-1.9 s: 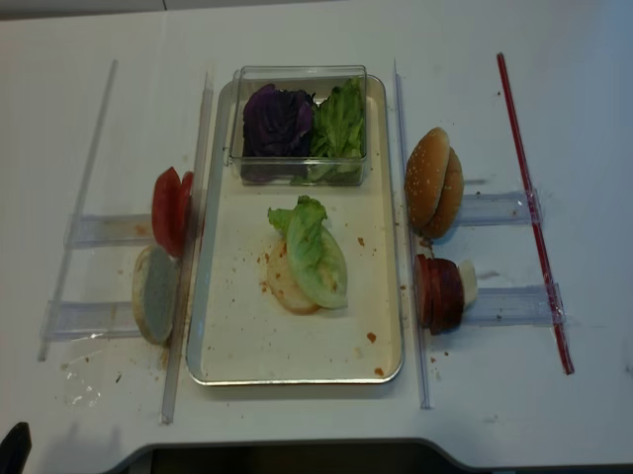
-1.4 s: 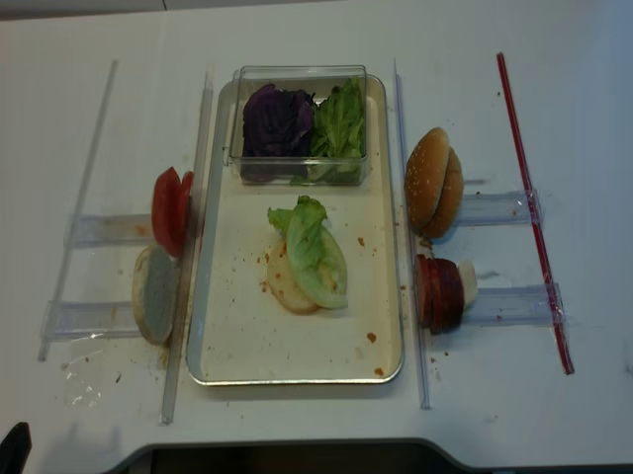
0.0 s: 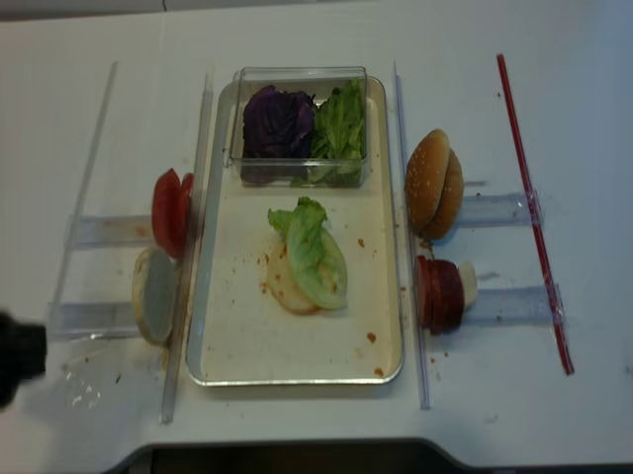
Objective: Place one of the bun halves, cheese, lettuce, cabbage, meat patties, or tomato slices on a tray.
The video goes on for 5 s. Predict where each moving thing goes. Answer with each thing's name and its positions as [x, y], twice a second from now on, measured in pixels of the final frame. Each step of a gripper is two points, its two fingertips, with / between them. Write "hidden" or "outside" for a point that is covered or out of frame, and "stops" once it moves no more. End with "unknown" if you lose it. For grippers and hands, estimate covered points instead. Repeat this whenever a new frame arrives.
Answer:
red tomato slice: [183, 209] [183, 209] [183, 209] [183, 209] [183, 209] [183, 209] [183, 207] [185, 197] [186, 173] [210, 187] [248, 212]
black robot gripper: [0, 380]/[6, 380] [37, 216]/[78, 215] [89, 198]/[134, 201] [142, 180]/[189, 187] [166, 187]/[213, 195] [174, 205]/[216, 213] [185, 204]/[194, 206] [188, 193]/[195, 195] [186, 170]/[194, 171] [209, 181]/[217, 181] [245, 206]/[255, 206]

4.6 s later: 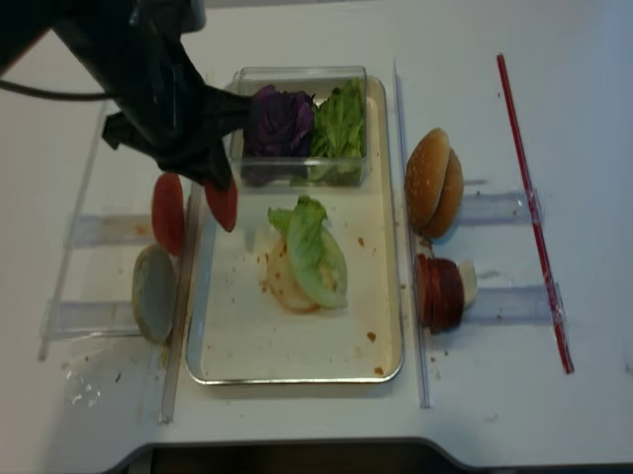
red tomato slice: [221, 197] [258, 219] [296, 241] [300, 244] [304, 252] [306, 256] [307, 258] [303, 259] [299, 258] stops
black robot gripper: [219, 189]/[228, 189] [256, 213]/[265, 212] [293, 237]/[303, 236] [296, 241]/[306, 240] [299, 250]/[309, 249] [297, 254]/[311, 250] [289, 254]/[314, 247] [280, 249]/[309, 241] [273, 236]/[292, 227] [263, 239]/[285, 230] [247, 214]/[271, 208]

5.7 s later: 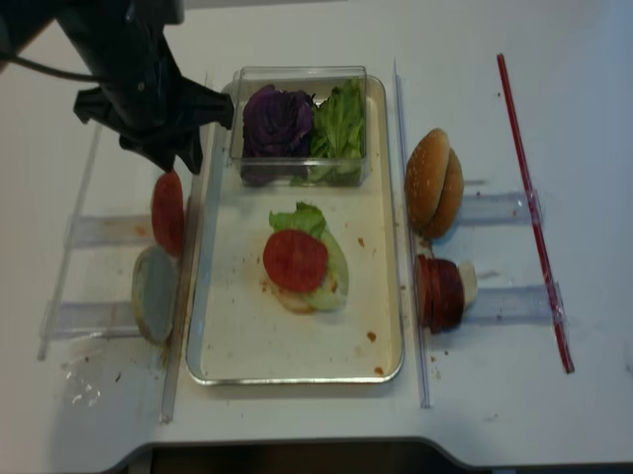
black robot gripper: [169, 172]/[197, 174] [107, 174]/[137, 174] [66, 203]/[98, 201] [44, 251]/[77, 246] [8, 339]/[25, 335] [2, 378]/[31, 379] [1, 404]/[33, 402] [0, 419]/[28, 417] [0, 424]/[27, 422] [9, 424]/[31, 423] [25, 424]/[38, 423]

